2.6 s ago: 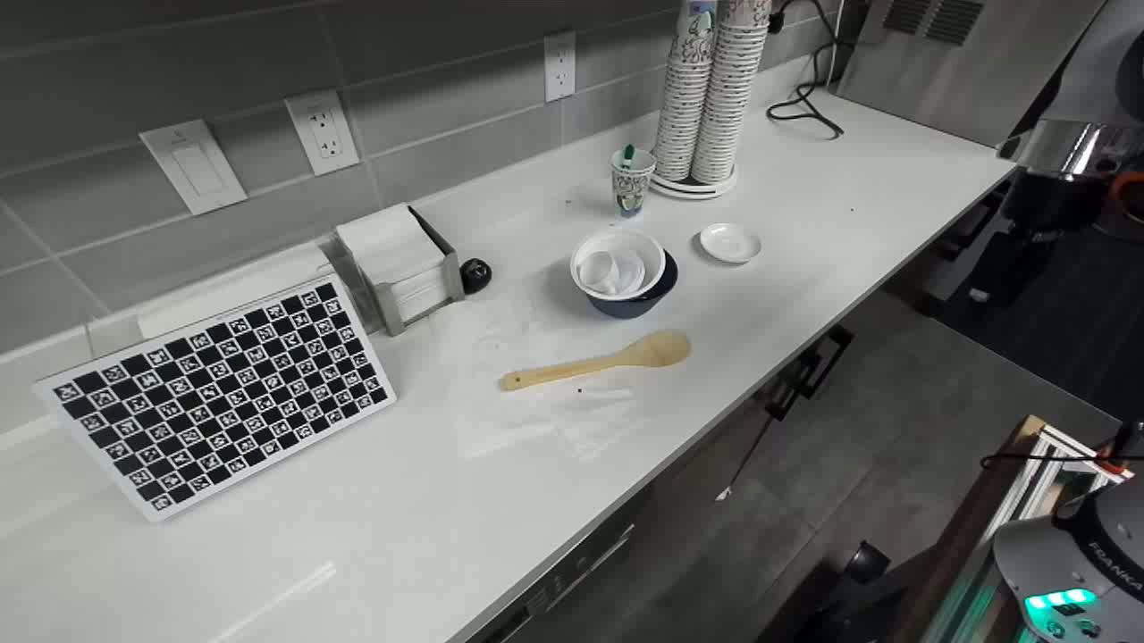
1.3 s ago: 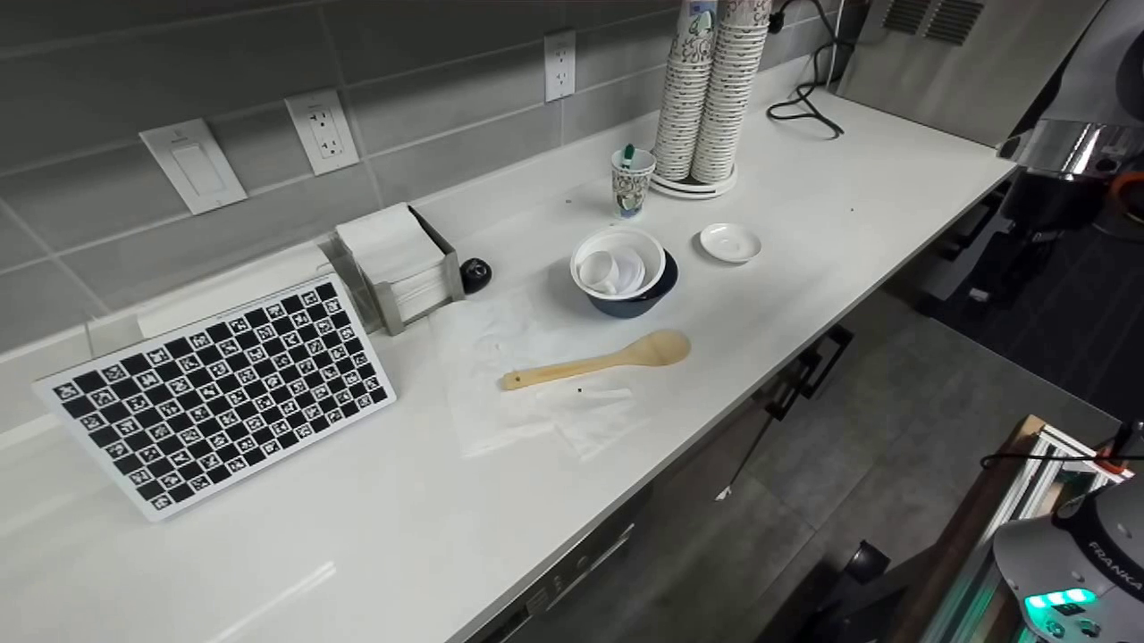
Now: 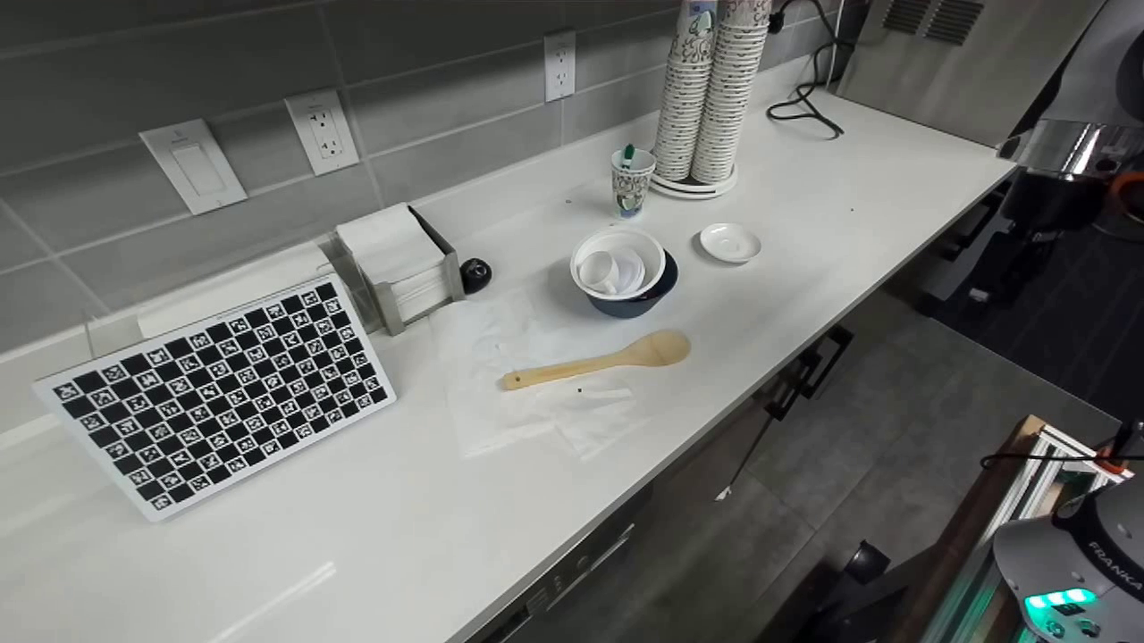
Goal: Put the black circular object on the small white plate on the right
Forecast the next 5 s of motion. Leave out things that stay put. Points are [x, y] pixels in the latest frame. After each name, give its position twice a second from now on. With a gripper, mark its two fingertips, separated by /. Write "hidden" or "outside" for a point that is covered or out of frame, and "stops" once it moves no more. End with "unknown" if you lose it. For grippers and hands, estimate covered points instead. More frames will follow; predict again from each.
gripper: [1000, 306]/[971, 316] [1000, 306]/[971, 316] [1000, 306]/[971, 316] [994, 304]/[965, 313] [858, 240]/[838, 238] [719, 196]/[697, 210] [648, 179]/[622, 197] [646, 174]/[620, 193] [581, 186]/[563, 214] [523, 225]/[510, 255] [514, 232]/[501, 261]

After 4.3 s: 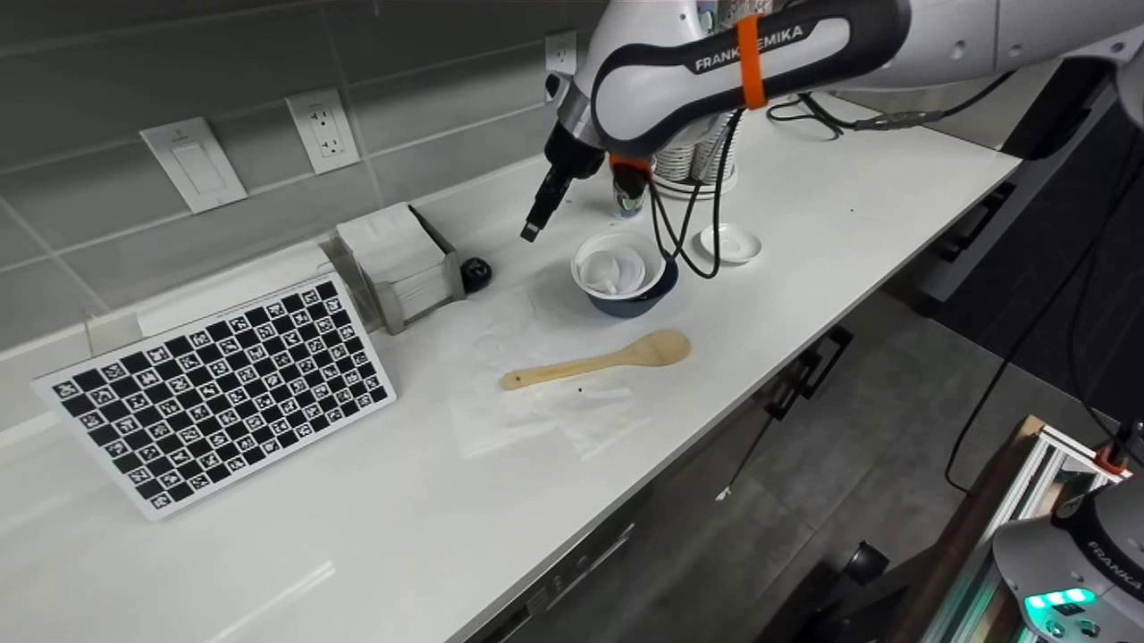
black round object: [475, 275] [475, 275] [475, 275] [476, 274] [481, 262] [487, 250] [498, 237] [518, 223] [538, 209] [652, 183] [745, 202]
gripper: [544, 209]/[529, 237] [515, 232]/[503, 261] [502, 241]/[487, 270] [495, 255]/[482, 281] [482, 269]/[476, 280] [481, 250]/[477, 257] [506, 240]/[499, 244] [527, 224]/[518, 226] [550, 211]/[540, 213] [667, 186]/[657, 188] [756, 201]/[745, 202]

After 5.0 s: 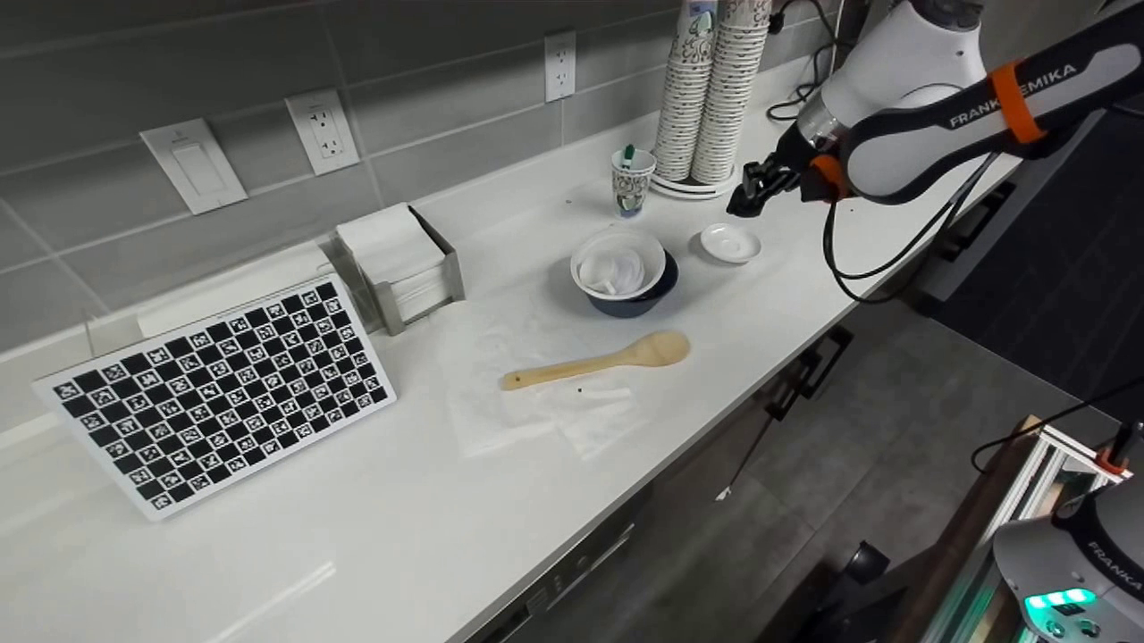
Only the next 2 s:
black round object: [745, 202] [738, 222] [738, 223] [729, 229] [724, 238]
gripper: [756, 201]/[745, 202] [749, 219]/[737, 220] [749, 222]/[737, 222] [738, 230]/[726, 229] [746, 236]/[722, 235]

